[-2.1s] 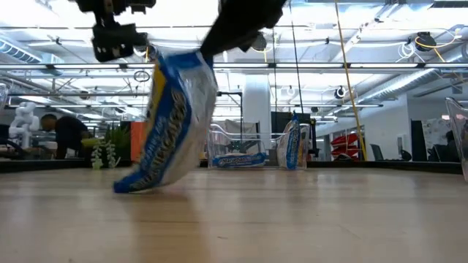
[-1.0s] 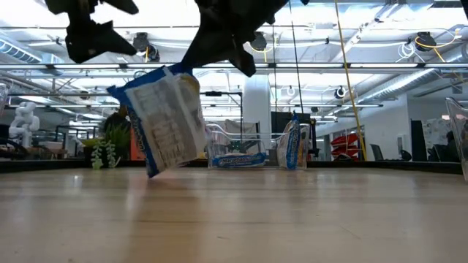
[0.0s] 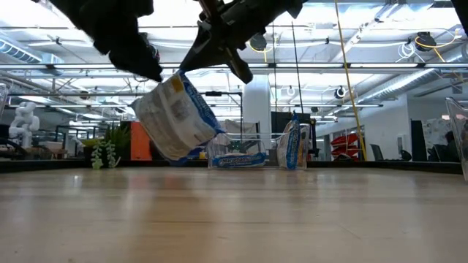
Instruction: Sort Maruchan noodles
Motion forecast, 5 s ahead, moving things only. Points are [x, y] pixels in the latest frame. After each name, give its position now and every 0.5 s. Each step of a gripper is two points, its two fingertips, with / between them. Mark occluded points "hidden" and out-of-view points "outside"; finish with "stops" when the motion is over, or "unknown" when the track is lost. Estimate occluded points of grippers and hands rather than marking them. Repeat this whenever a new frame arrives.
blue and white Maruchan noodle packet: [176, 119] [186, 125] [182, 129] [193, 116] [214, 81] [235, 47] [246, 58] [256, 69] [256, 86] [243, 112] [241, 134]
robot's left gripper: [162, 81]/[161, 73] [175, 92]/[168, 85] [176, 120]/[166, 116] [185, 123]/[181, 121] [195, 109]/[193, 108] [229, 46]/[229, 43] [250, 31]/[253, 29] [272, 59]/[276, 59] [248, 87]/[251, 89] [239, 110]/[241, 114] [239, 116]/[242, 122]
robot's right gripper: [186, 67]/[186, 67] [191, 78]/[191, 78] [193, 81]/[193, 81] [195, 84]/[195, 84] [205, 67]/[207, 70] [285, 37]/[290, 41] [325, 19]/[329, 20] [342, 19]/[345, 26] [328, 9]/[328, 13] [319, 11]/[319, 11] [318, 12]/[318, 12]

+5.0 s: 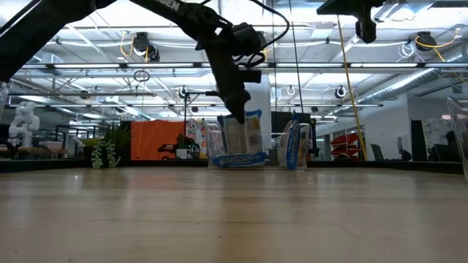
blue and white Maruchan noodle packet: [241, 134] [244, 145] stops
robot's left gripper: [239, 116]/[242, 122] [247, 100]/[258, 93] [260, 33]/[264, 19] [270, 22]/[271, 12] [260, 16]/[260, 16] [244, 31]/[244, 31] [206, 35]/[206, 35] [167, 63]/[167, 63] [141, 60]/[141, 60] [128, 71]/[128, 71] [128, 71]/[128, 71]
robot's right gripper: [318, 12]/[318, 12] [316, 15]/[316, 15] [308, 13]/[308, 13] [319, 32]/[319, 32] [324, 52]/[324, 52] [328, 66]/[328, 66] [333, 67]/[333, 67] [333, 67]/[333, 67] [338, 59]/[338, 59] [350, 63]/[350, 63] [362, 65]/[362, 65]

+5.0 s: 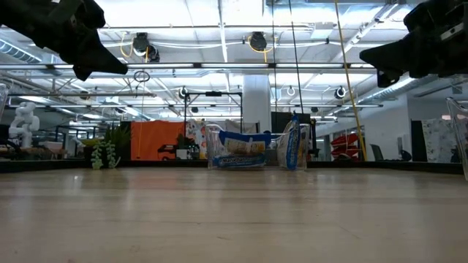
robot's left gripper: [128, 71]/[128, 71] [128, 71]/[128, 71] [126, 69]/[126, 69] [112, 62]/[112, 62] [115, 62]/[115, 62] [112, 51]/[112, 51] [110, 62]/[110, 61] [110, 66]/[110, 66] stops
robot's right gripper: [362, 65]/[362, 65] [371, 68]/[371, 68] stops

